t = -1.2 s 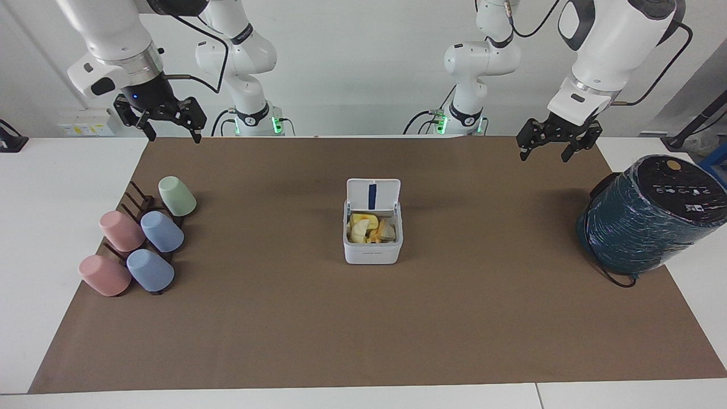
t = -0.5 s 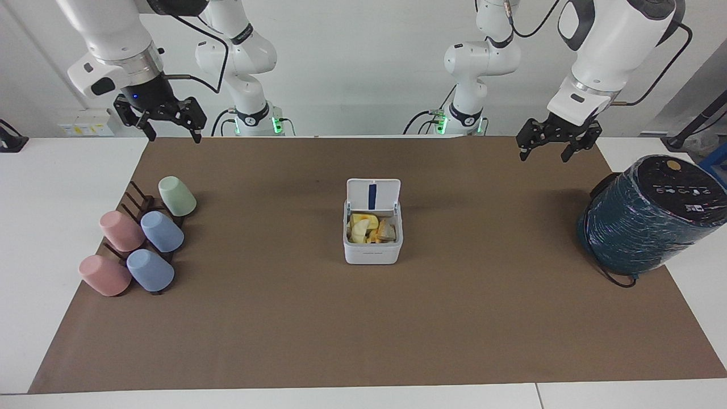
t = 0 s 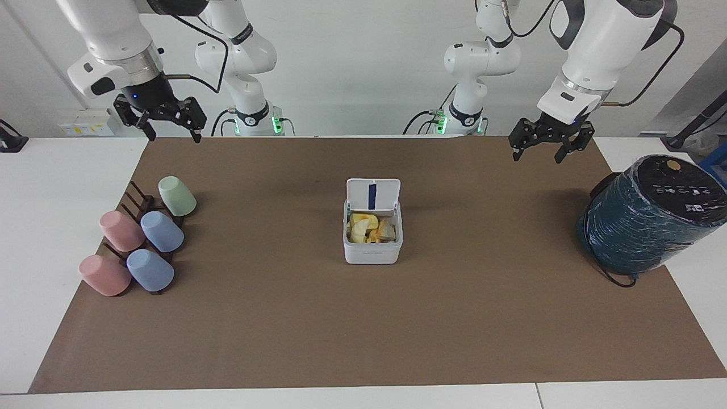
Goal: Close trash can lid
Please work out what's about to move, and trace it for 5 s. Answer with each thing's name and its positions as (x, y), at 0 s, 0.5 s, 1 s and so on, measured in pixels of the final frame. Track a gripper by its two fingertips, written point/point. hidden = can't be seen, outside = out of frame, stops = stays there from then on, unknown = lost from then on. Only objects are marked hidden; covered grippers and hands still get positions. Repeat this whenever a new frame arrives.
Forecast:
white trash can lid: (374, 194) (374, 194) (374, 194) (374, 194) (374, 194) (374, 194) (373, 200) (373, 207) (373, 209) (373, 211) (373, 216)
robot's left gripper: (520, 157)/(559, 159) (518, 163)/(539, 162) (492, 160)/(492, 160) (450, 163)/(450, 162) (409, 163)/(409, 163) (390, 165)/(390, 165) (392, 193)/(392, 193) (398, 215)/(398, 214) (394, 216)/(394, 216) (392, 221)/(392, 221) (383, 230)/(383, 229)

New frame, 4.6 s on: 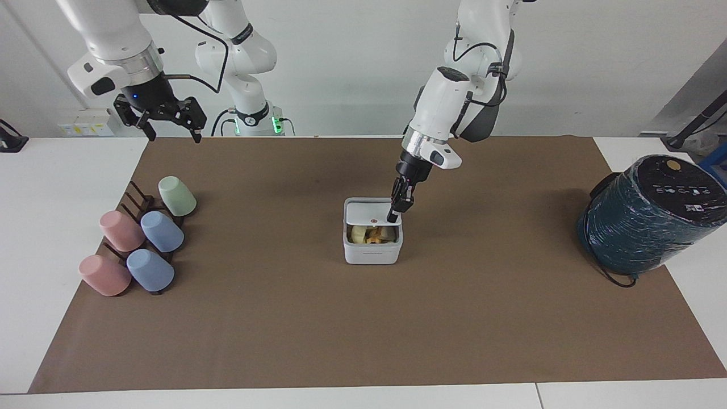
robot's left gripper: (391, 222)/(391, 222) (383, 232)/(383, 232) (383, 233)/(382, 232) (382, 233)/(382, 233) (393, 241)/(393, 241) (435, 240)/(435, 239) (465, 223)/(465, 222) (504, 191)/(505, 191) (533, 164)/(536, 164) (531, 155)/(546, 155) (530, 157)/(564, 159)

